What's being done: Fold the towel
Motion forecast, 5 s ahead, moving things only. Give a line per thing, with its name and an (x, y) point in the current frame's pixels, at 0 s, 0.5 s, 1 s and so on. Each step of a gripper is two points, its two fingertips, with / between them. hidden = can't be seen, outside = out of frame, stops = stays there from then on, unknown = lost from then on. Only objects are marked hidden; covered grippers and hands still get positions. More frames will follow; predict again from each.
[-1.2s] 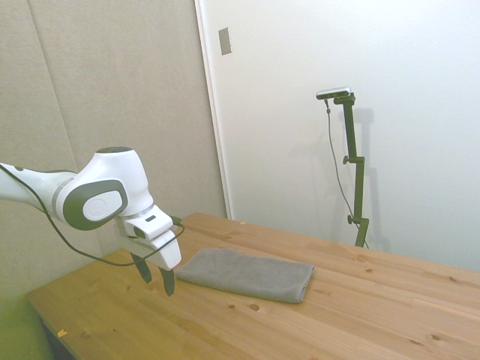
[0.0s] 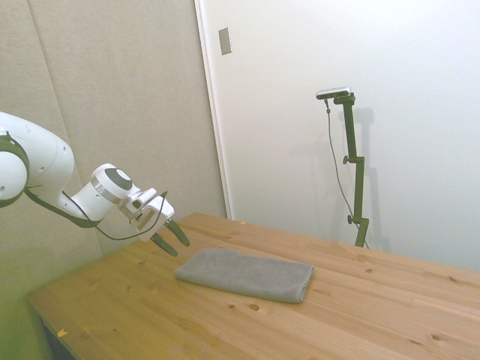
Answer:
gray towel: (247, 274) (247, 274) (247, 274) (247, 274) (247, 274) (247, 274) (246, 271) (251, 265) (263, 265) (277, 270) (290, 274)
gripper: (187, 244)/(176, 253) (187, 249)/(178, 259) (197, 252)/(189, 263) (205, 253)/(196, 263) (202, 257)/(196, 264) (201, 258)/(196, 263) (200, 249)/(200, 249) (225, 235)/(225, 235) (259, 230)/(259, 230) (287, 249)/(287, 249) (310, 258)/(310, 258)

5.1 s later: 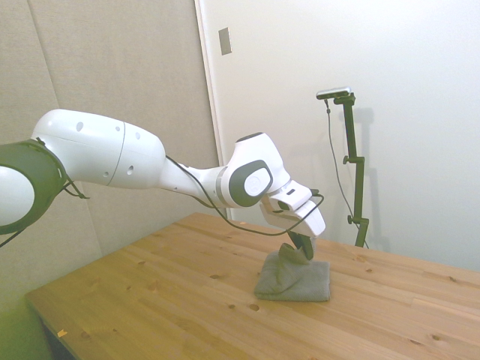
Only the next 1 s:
gripper: (310, 257)/(310, 257) (313, 257)/(303, 253) (266, 255)/(247, 246)

